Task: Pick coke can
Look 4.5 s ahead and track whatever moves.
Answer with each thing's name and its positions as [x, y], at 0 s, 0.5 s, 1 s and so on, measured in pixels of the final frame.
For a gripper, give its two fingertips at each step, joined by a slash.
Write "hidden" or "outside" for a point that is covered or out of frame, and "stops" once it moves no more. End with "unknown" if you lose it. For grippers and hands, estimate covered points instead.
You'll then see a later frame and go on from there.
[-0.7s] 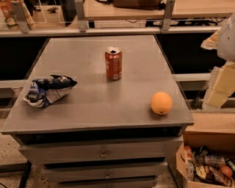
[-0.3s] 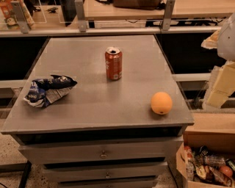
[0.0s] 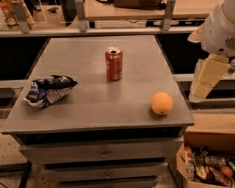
red coke can: [114, 64] [114, 64] [114, 64] [114, 64] [114, 64] [113, 64] [112, 64] [113, 62] [114, 59] [114, 58]
robot gripper: [195, 101]/[189, 39] [169, 88]/[163, 34] [150, 82]/[144, 33] [135, 80]/[129, 35] [124, 79]/[121, 39] [116, 77]/[117, 46] [112, 70]/[113, 55] [114, 67]/[114, 53] [115, 65]/[115, 50] [116, 63]/[116, 48]

